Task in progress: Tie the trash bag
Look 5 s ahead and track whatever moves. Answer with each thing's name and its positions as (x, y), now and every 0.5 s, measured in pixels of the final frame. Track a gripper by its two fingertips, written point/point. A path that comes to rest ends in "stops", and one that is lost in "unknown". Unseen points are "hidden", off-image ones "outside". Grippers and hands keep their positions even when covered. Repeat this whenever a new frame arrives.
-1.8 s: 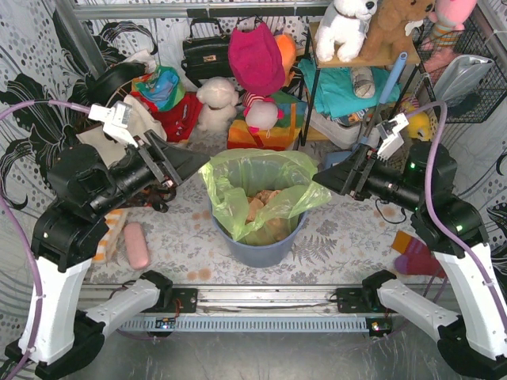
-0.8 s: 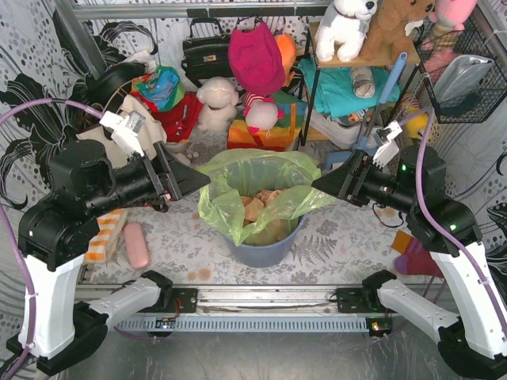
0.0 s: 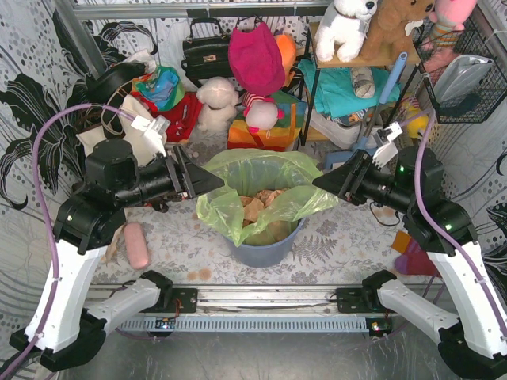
green plastic trash bag: (263, 196) (263, 194) (262, 190) (269, 178) (276, 173) stops
blue trash bin: (258, 214) (258, 214) (258, 214) (267, 211) (273, 210) stops
robot's left gripper: (212, 184)/(224, 182) (219, 175)/(221, 175) (209, 146)/(209, 146) (201, 97)/(201, 97) (219, 105)/(220, 105) (217, 124)/(226, 125) (220, 118)/(231, 117) (225, 116)/(229, 115) (228, 113)/(228, 113) (227, 122)/(227, 122) (227, 120)/(227, 120)
robot's right gripper: (314, 181)/(321, 184) (306, 162)/(306, 162) (315, 133)/(315, 133) (343, 103)/(343, 103) (350, 114)/(350, 114) (331, 127)/(341, 122) (343, 119)/(352, 117) (351, 117)/(354, 116) (348, 100)/(348, 100) (334, 117)/(334, 117) (341, 105)/(341, 105)

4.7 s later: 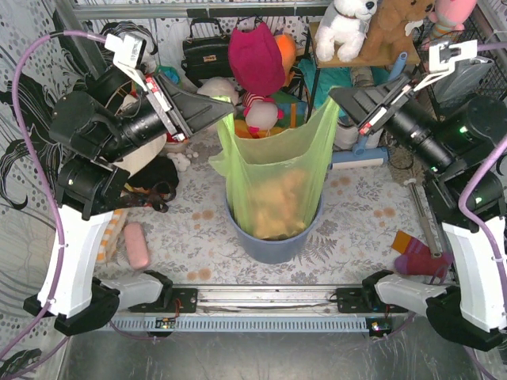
green plastic trash bag: (275, 170) (276, 170) (274, 166) (274, 167) (276, 166) (276, 160) (276, 161) (276, 167) (275, 166) (273, 162) (273, 161)
blue trash bin: (273, 210) (275, 208) (275, 206) (276, 205) (276, 203) (276, 203) (277, 202) (278, 200) (275, 199) stops
robot's left gripper: (230, 104)/(230, 104) (228, 124)/(228, 124) (233, 105)/(233, 105) (232, 82)/(232, 82) (218, 97)/(218, 97) (218, 91)/(218, 91) (221, 87)/(221, 87) (222, 107)/(222, 107) (217, 96)/(217, 96) (221, 88)/(221, 88) (222, 105)/(222, 105)
robot's right gripper: (335, 90)/(335, 90) (334, 114)/(334, 114) (334, 97)/(334, 97) (331, 84)/(331, 84) (336, 111)/(336, 111) (339, 82)/(339, 82) (327, 77)/(327, 77) (326, 104)/(326, 104) (332, 88)/(332, 88) (322, 84)/(322, 84) (319, 106)/(319, 106)

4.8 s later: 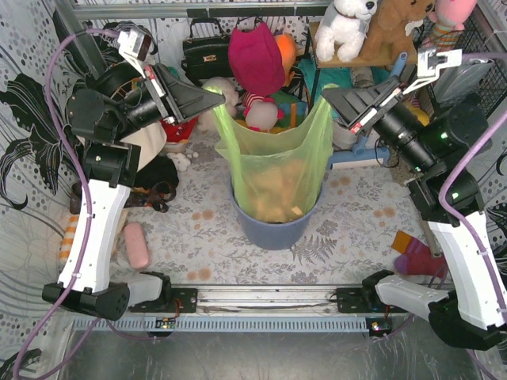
robot's left gripper: (220, 95)/(220, 95) (220, 92)/(220, 92) (222, 107)/(222, 107) (217, 98)/(217, 98) (214, 94)/(213, 95) (206, 90)/(206, 94) (210, 104)/(213, 104) (207, 102)/(211, 104) (197, 91)/(205, 93) (204, 63)/(206, 65) (279, 89)/(285, 94)
robot's right gripper: (326, 90)/(326, 90) (320, 85)/(320, 85) (318, 107)/(318, 107) (324, 89)/(324, 89) (324, 88)/(326, 88) (324, 90)/(330, 90) (329, 88)/(334, 88) (324, 99)/(332, 99) (330, 104)/(333, 104) (328, 103)/(328, 103) (324, 92)/(324, 92)

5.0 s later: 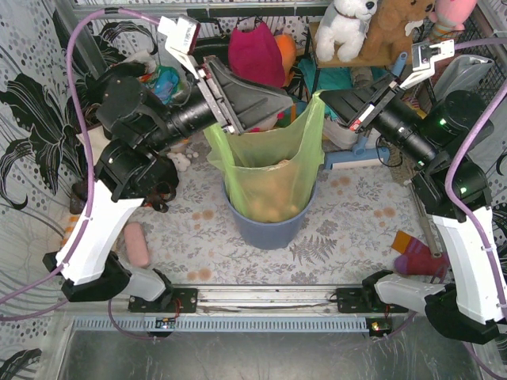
robot's left gripper: (281, 91)/(287, 96) (301, 107)/(319, 129) (308, 109)/(327, 138) (302, 89)/(319, 114) (327, 94)/(335, 118) (329, 102)/(333, 115) (325, 99)/(331, 113) (325, 103)/(327, 108) (324, 106)/(325, 106) (320, 106)/(321, 109) (320, 107)/(321, 110)
robot's right gripper: (324, 92)/(324, 92) (325, 93)/(325, 93) (326, 94)/(326, 94) (328, 95)/(328, 95) (328, 97)/(328, 97) (329, 97)/(329, 97) (328, 99)/(328, 99) (328, 99)/(328, 99) (336, 100)/(337, 100) (326, 98)/(329, 98) (323, 99)/(323, 99)

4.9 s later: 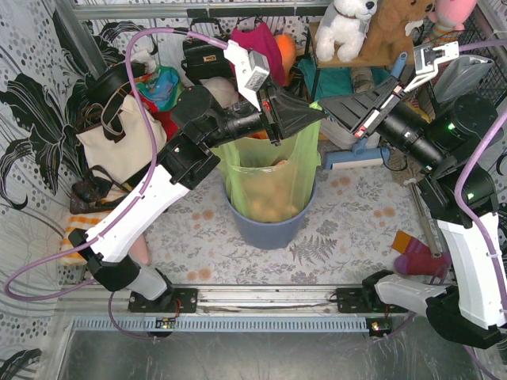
robot's left gripper: (320, 107)/(321, 109) (315, 101)/(320, 111) (304, 94)/(309, 106) (311, 98)/(323, 119) (326, 95)/(335, 111) (324, 98)/(329, 105) (324, 112)/(324, 113) (312, 140)/(312, 141) (295, 153)/(295, 153) (300, 157)/(300, 157) (302, 158)/(302, 158)
robot's right gripper: (323, 99)/(324, 99) (324, 98)/(324, 98) (328, 98)/(328, 98) (339, 101)/(341, 100) (342, 102)/(344, 102) (343, 103)/(344, 103) (341, 103)/(342, 103) (334, 102)/(335, 102) (277, 97)/(281, 96) (230, 105)/(237, 101) (226, 105)/(232, 103)

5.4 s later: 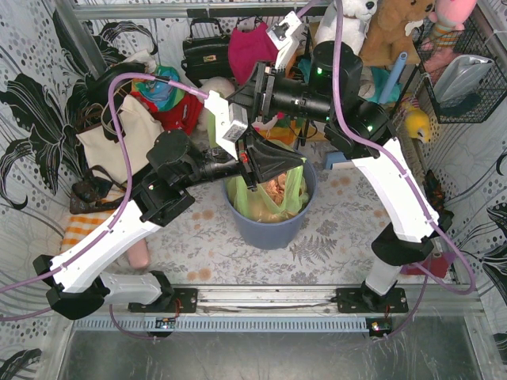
robot's left gripper: (302, 158)/(302, 158) (302, 158)/(302, 158) (303, 158)/(303, 158) (306, 160)/(306, 160) (306, 161)/(306, 161) (306, 160)/(306, 160) (306, 160)/(306, 160) (305, 146)/(305, 146) (306, 135)/(306, 135) (296, 134)/(296, 134) (282, 127)/(282, 127)
robot's right gripper: (220, 105)/(226, 103) (218, 102)/(232, 97) (227, 101)/(244, 93) (227, 94)/(240, 87) (218, 101)/(225, 97) (223, 101)/(229, 98) (225, 100)/(227, 99) (227, 92)/(227, 92) (224, 84)/(224, 84) (256, 98)/(256, 98) (278, 111)/(278, 111)

